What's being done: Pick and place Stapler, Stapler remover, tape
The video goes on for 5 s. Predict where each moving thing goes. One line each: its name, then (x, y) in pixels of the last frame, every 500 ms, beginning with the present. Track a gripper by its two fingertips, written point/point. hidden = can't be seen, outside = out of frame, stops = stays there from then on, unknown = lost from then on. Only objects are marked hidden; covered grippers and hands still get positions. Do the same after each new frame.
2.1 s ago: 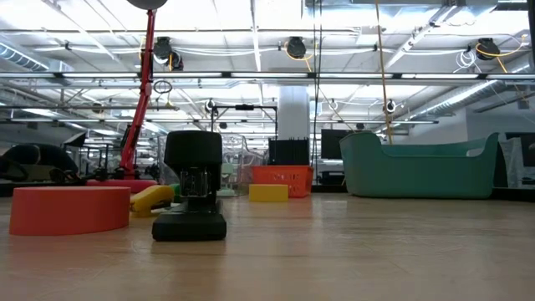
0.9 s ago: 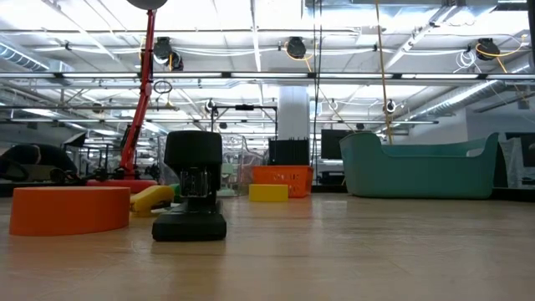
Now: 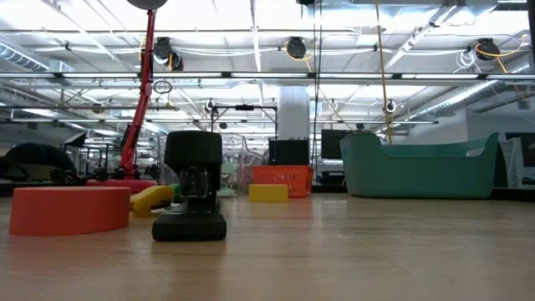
blue staple remover: hidden hidden (235, 95) (233, 144) (233, 159) (235, 173) (236, 178) (235, 180) stops
robot's left gripper: outside (243, 18)/(244, 17) (231, 99)/(231, 100) (228, 153)/(230, 153) (235, 159)/(237, 159) (234, 172)/(236, 171) (235, 177)/(238, 177) (231, 177)/(238, 177) (225, 175)/(232, 175) (229, 127)/(235, 124) (216, 95)/(220, 89)

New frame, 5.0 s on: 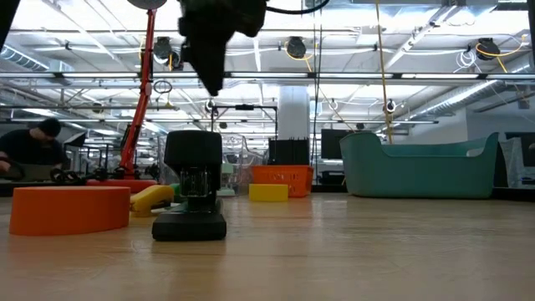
orange tape roll: (70, 211) (73, 211) (75, 211) (78, 212) (72, 214) (68, 215) (68, 215) (68, 215) (57, 193) (209, 15) hidden
robot's left gripper: (216, 95)/(220, 89) (131, 129)/(125, 130) (87, 172)/(73, 176) (100, 193)/(90, 194) (78, 192)/(63, 191) (97, 175)/(84, 168) (100, 190)/(88, 185) (97, 206)/(83, 202) (84, 221)/(80, 221) (209, 53)/(210, 48) outside

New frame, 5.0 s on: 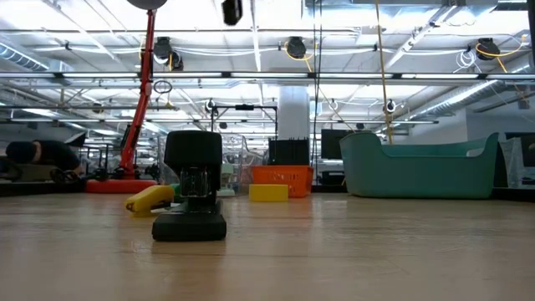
orange tape roll: hidden hidden hidden hidden hidden hidden hidden hidden (329, 28) (380, 76) (435, 130)
robot's left gripper: outside outside outside outside outside outside outside outside (240, 21)/outside (231, 19)/(232, 2) (230, 12)/outside
robot's right gripper: outside outside outside outside outside outside outside outside outside (372, 76)/(375, 78) (415, 119)/(418, 119)

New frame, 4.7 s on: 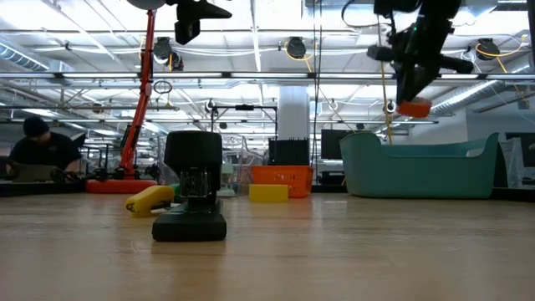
orange tape roll: (414, 107) (450, 145) hidden hidden hidden hidden hidden hidden hidden hidden hidden
teal plastic basket: (418, 168) (418, 168) (411, 167) (404, 167) stops
robot's left gripper: (231, 14)/outside (229, 11)/outside (227, 10)/outside (227, 12)/outside (229, 14)/outside (219, 15)/outside (198, 11)/outside (182, 72)/(157, 65) (199, 96)/(166, 96) (207, 123)/(171, 130) (238, 102)/(209, 111)
robot's right gripper: (400, 100)/(403, 100) (438, 142)/(441, 142) (464, 179)/(468, 178) (442, 173)/(458, 172) (358, 100)/(368, 109) (326, 29)/(331, 47) (329, 5)/(334, 29) outside outside outside outside

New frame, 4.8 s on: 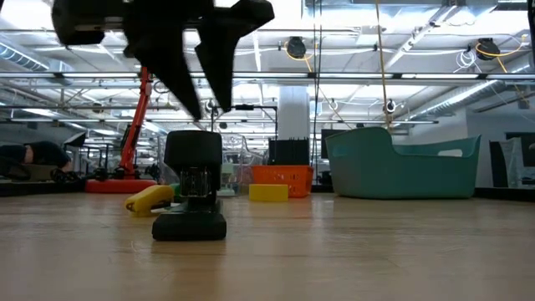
black stapler: (191, 186) (191, 186) (191, 186) (191, 186) (191, 186) (191, 190) (209, 188) (231, 178) (259, 143) (254, 59) (221, 94)
robot's left gripper: (224, 112)/(196, 119) (233, 102)/(198, 109) (279, 83)/(257, 86) (194, 128)/(229, 111) (172, 121)/(231, 91) (185, 147)/(255, 133) (176, 197)/(260, 187) (199, 191)/(258, 182) (236, 177)/(277, 167) (244, 68)/(267, 62) (216, 93)/(230, 91)

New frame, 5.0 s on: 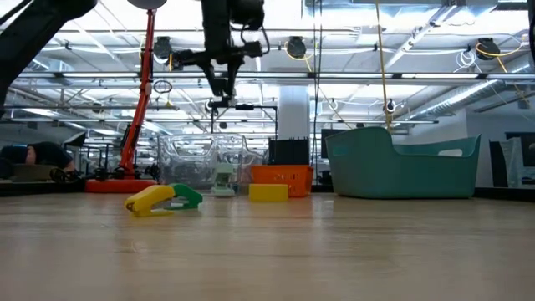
black stapler: (221, 94) (213, 122) (206, 147) (200, 154) (197, 164) (193, 174) stops
robot's left gripper: (216, 93)/(230, 91) (186, 130)/(200, 133) (195, 140)/(210, 141) (184, 150)/(198, 152) (186, 155)/(201, 157) (174, 169)/(189, 172) (173, 169)/(193, 172) (181, 158)/(210, 160) (253, 94)/(278, 78) outside outside

